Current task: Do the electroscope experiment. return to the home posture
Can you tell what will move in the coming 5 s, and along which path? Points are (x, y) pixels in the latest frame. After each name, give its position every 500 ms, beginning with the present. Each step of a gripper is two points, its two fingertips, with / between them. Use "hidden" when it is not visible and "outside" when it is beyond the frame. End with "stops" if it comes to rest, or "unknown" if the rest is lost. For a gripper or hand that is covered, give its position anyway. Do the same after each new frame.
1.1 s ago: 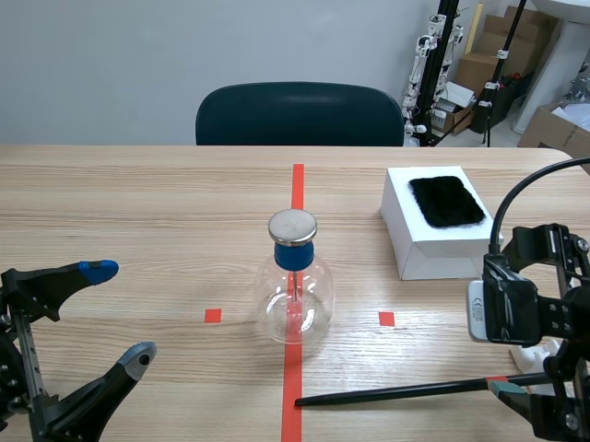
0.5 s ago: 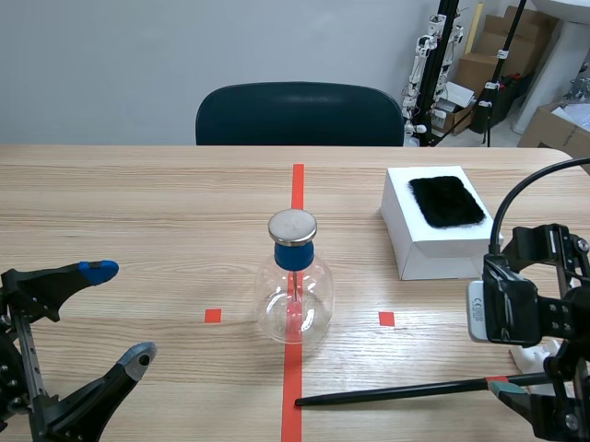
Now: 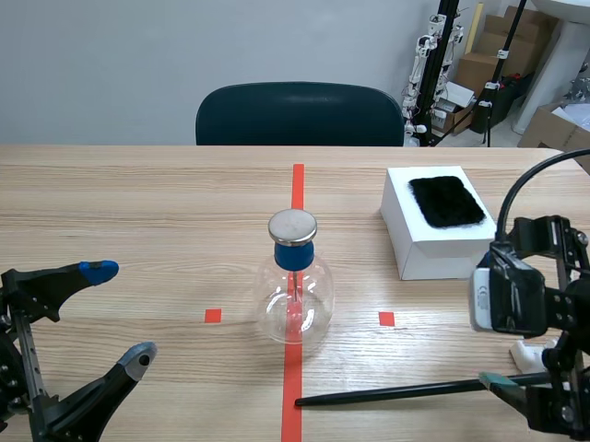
robot's left gripper: (117, 272)/(149, 348) (117, 272)/(149, 348) (117, 272)/(149, 348) (37, 264)/(80, 334) (10, 281)/(46, 364) outside/(34, 380) outside/(29, 367) outside/(31, 363) outside/(31, 363) outside/(26, 356) outside/(31, 340)
robot's right gripper: (484, 367)/(487, 271) (506, 364)/(533, 256) (533, 353)/outside (539, 354)/outside (537, 379)/outside (480, 422)/(564, 279) (479, 403)/(564, 259) (475, 381)/(563, 242) (479, 377)/(568, 250) (429, 399)/(506, 262) (428, 398)/(507, 262)

